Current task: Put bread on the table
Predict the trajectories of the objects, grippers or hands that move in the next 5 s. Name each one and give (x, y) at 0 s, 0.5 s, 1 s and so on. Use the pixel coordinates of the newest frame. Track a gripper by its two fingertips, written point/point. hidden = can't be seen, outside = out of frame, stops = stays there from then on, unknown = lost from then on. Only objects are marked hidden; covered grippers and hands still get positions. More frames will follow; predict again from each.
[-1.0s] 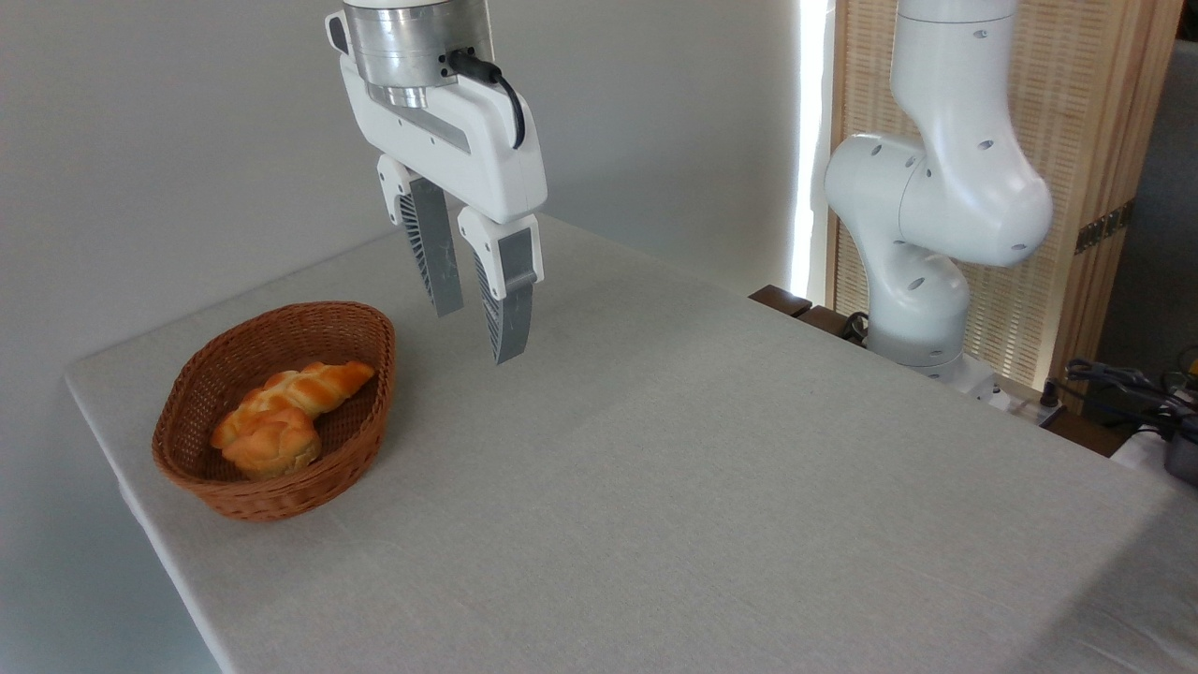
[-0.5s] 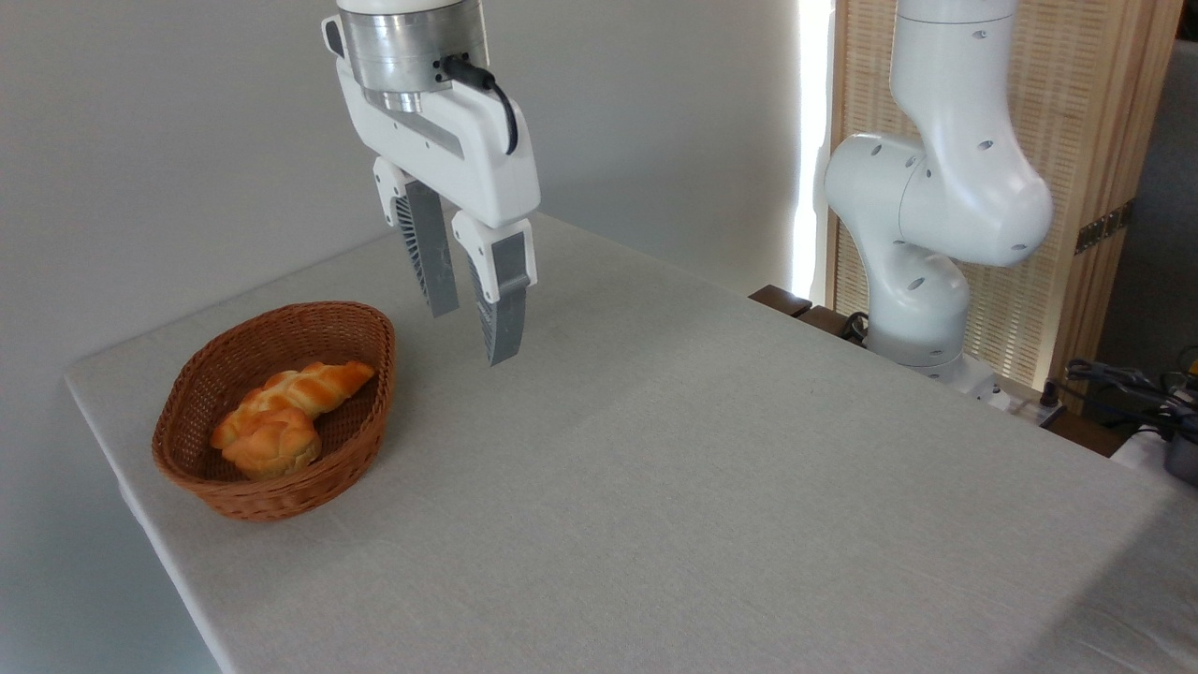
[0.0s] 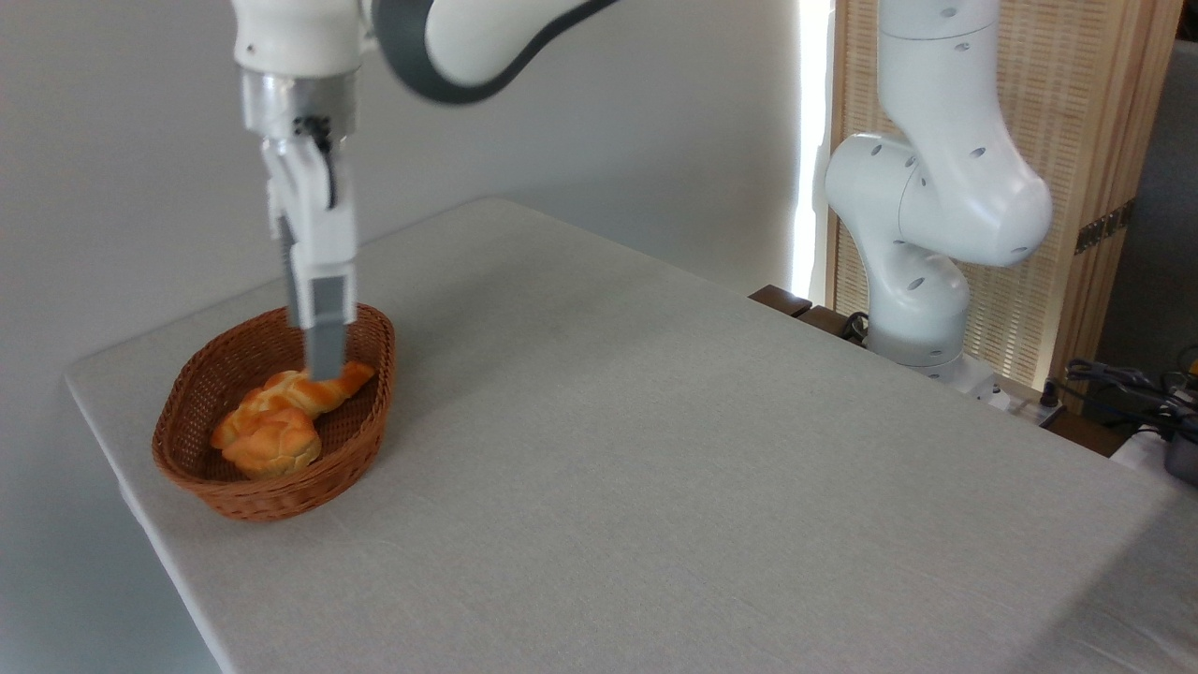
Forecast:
round bread roll: (271, 442) (271, 442) (271, 442) (270, 445) (268, 444) (268, 438) (329, 376) (462, 446) (469, 471) (469, 477) (487, 465)
robot gripper: (326, 378)/(301, 328) (290, 420)/(285, 366) (263, 455)/(272, 400) (265, 465)/(273, 418) (264, 466)/(270, 429) (262, 446)/(273, 417) (318, 376)/(320, 352) (446, 446)/(457, 414) (453, 472)/(468, 437) (447, 469)/(471, 424) (445, 433)/(454, 382)

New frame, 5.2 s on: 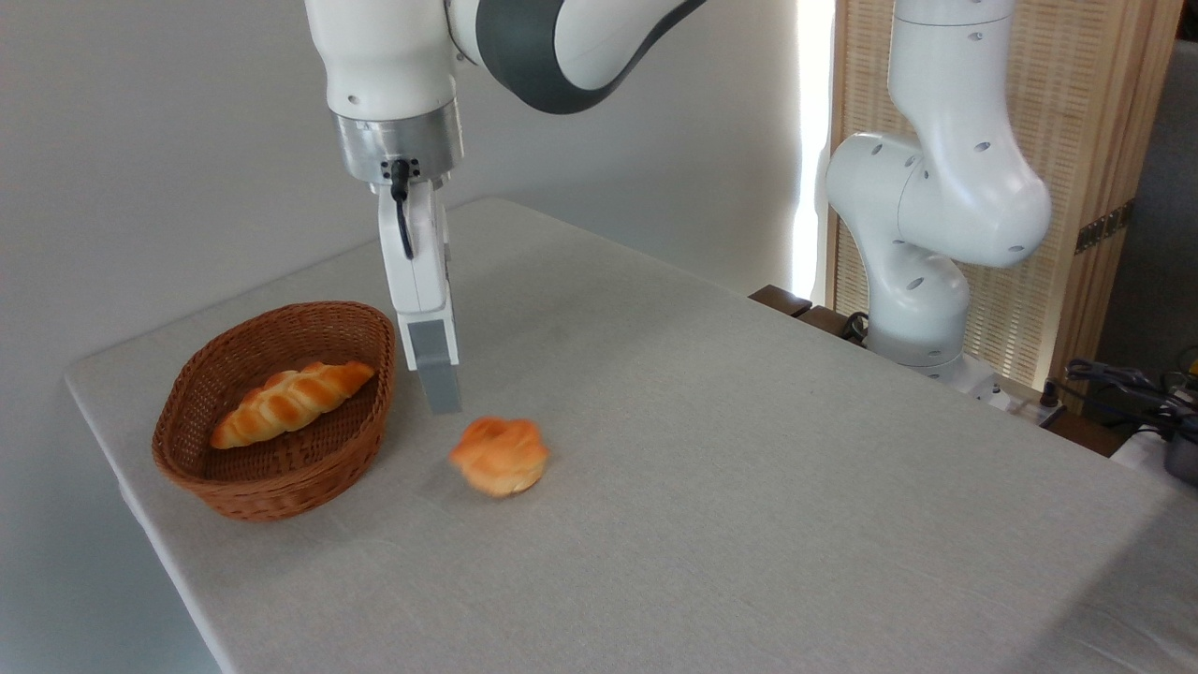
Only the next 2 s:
robot gripper: (446, 412)/(442, 359) (466, 387)/(433, 336) (487, 361)/(425, 313) (495, 358)/(432, 311) (500, 358)/(436, 311)

